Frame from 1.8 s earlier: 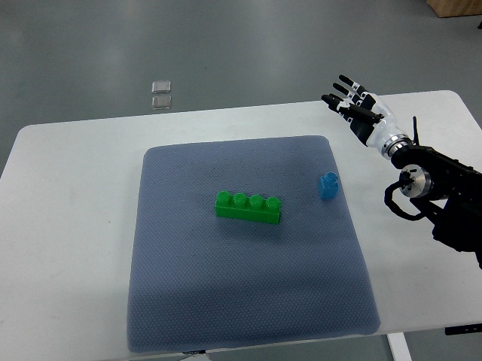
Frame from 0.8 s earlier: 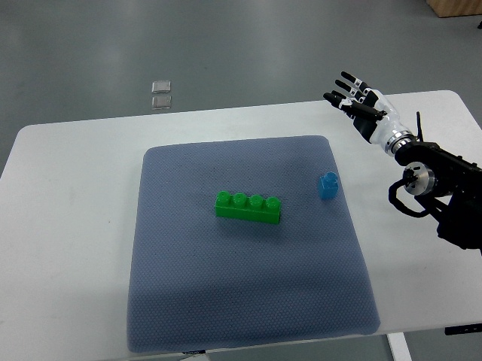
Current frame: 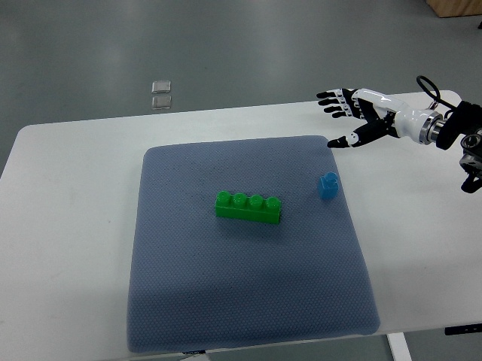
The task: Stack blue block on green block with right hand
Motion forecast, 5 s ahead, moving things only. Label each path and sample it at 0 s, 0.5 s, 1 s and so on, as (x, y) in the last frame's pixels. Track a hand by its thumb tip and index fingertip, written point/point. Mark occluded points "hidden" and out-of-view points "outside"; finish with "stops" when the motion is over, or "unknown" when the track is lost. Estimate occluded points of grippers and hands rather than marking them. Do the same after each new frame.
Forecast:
white and black robot hand: (328, 144)/(317, 96) (334, 174)/(311, 129) (336, 193)/(308, 154) (335, 194)/(310, 164) (336, 192)/(313, 167) (337, 191)/(315, 169) (337, 190)/(316, 170) (337, 190)/(317, 174) stops

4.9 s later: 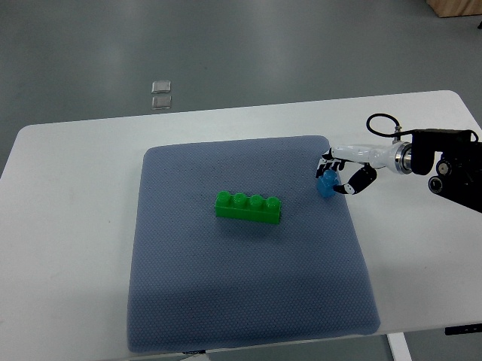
small blue block: (327, 183) (327, 183) (312, 161) (278, 154) (252, 180) (253, 187) (254, 194) (255, 198) (257, 198) (257, 205) (256, 207)
white and black robot hand: (334, 188)/(317, 176) (334, 187)/(316, 175) (318, 165)/(300, 154) (286, 158)/(266, 148) (262, 183)/(239, 175) (263, 190)/(240, 183) (264, 197)/(241, 191) (265, 200)/(242, 196) (267, 199)/(244, 196) (266, 207)/(245, 202) (265, 210)/(244, 205)

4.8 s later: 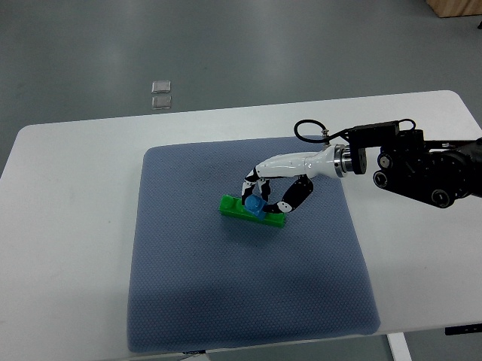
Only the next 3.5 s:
white and black robot hand: (264, 208)/(243, 204) (265, 211)/(245, 206) (274, 209)/(244, 193) (283, 207)/(244, 181) (291, 194)/(250, 157) (304, 144)/(285, 95) (326, 114)/(336, 74) (334, 101)/(354, 70)

